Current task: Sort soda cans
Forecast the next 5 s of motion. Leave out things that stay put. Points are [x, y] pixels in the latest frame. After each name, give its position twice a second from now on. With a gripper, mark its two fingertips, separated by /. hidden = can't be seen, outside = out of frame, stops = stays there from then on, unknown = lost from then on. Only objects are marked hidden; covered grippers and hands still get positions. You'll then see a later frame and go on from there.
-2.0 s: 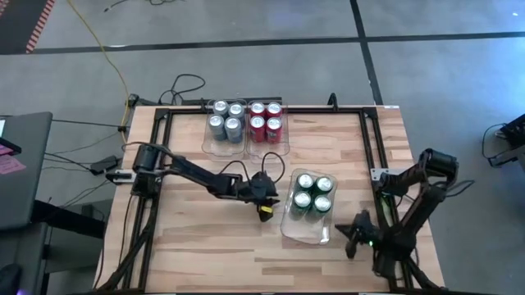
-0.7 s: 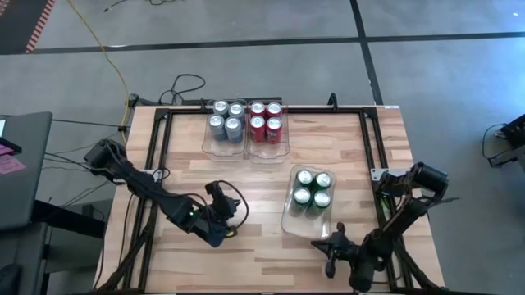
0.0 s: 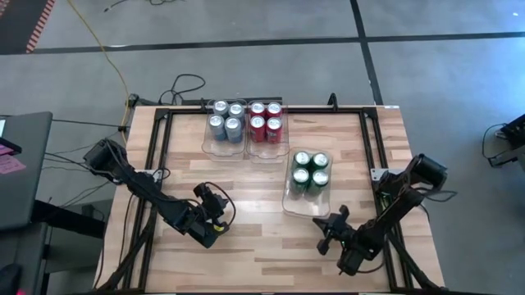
clear plastic tray for green cans: [308, 184] [309, 174] [311, 163] [310, 153] [310, 143] [310, 137] stops
robot's left gripper: [229, 201]/[229, 202] [228, 202]/[229, 202] [227, 201]/[227, 202] [226, 201]/[226, 201] [226, 201]/[226, 201] [226, 202]/[226, 202] [226, 201]/[226, 201] [233, 197]/[233, 198] [242, 171]/[242, 171] [244, 161]/[244, 161] [231, 161]/[231, 161]
robot's right gripper: [312, 218]/[312, 218] [315, 208]/[315, 208] [320, 196]/[320, 196] [320, 184]/[320, 184] [316, 172]/[316, 172] [314, 164]/[314, 164] [314, 162]/[315, 161] [322, 165]/[324, 162] [335, 164]/[335, 164] [328, 166]/[328, 166] [320, 167]/[320, 167]

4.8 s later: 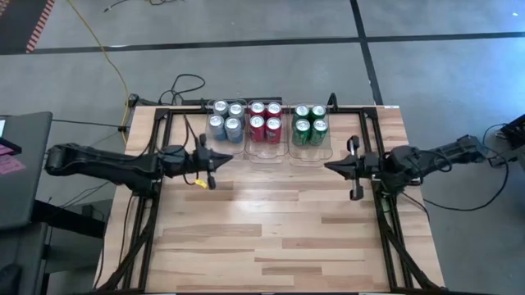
robot's left gripper: [234, 157]/[234, 157] [227, 163]/[227, 163] [219, 161]/[219, 161] [213, 161]/[213, 161] [213, 163]/[213, 163] [210, 166]/[210, 166] [207, 171]/[207, 171] stops

